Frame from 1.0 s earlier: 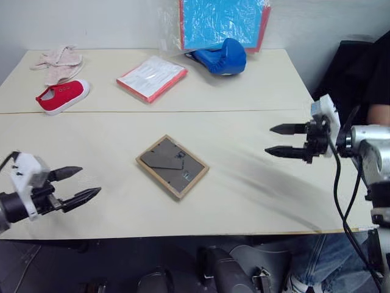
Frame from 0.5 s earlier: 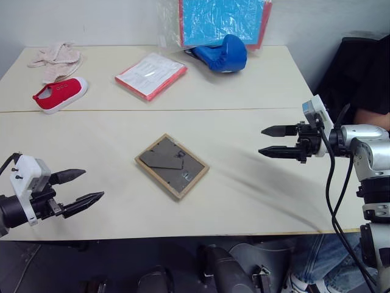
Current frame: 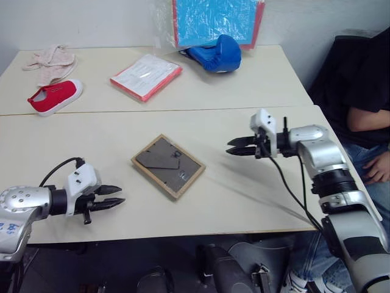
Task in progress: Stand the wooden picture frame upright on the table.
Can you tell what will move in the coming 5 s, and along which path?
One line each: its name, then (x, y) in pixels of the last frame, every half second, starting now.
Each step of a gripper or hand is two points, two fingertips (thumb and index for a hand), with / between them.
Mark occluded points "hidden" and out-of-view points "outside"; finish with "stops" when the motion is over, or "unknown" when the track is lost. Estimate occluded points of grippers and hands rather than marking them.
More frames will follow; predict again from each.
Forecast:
wooden picture frame: (168, 167) (167, 167) (170, 165) (174, 163) (177, 162) (178, 158) (181, 144) (185, 142) (185, 140) (184, 139) (180, 135)
left gripper: (122, 189)/(126, 200) (141, 172)/(144, 174) (155, 173)/(155, 176) (168, 175)/(166, 178) (182, 175)/(178, 179) (179, 178)/(175, 181) (185, 167)/(180, 170) (186, 166)/(181, 170) (186, 164)/(181, 168) (183, 162)/(178, 166) (163, 156)/(159, 164)
right gripper: (227, 143)/(225, 151) (199, 161)/(199, 162) (199, 164)/(199, 165) (199, 167)/(199, 168) (199, 170)/(199, 173) (202, 165)/(201, 174) (197, 125)/(190, 145) (195, 129)/(188, 157) (223, 123)/(218, 149) (202, 117)/(201, 133) (195, 126)/(196, 131)
human hand: (363, 167)/(363, 178) (361, 166)/(361, 176) (368, 170)/(368, 179) (376, 173)/(375, 183) (382, 178)/(381, 187) (375, 172)/(375, 183) (374, 169)/(374, 180) (376, 170)/(376, 181) outside (369, 165)/(369, 176) (367, 164)/(367, 175)

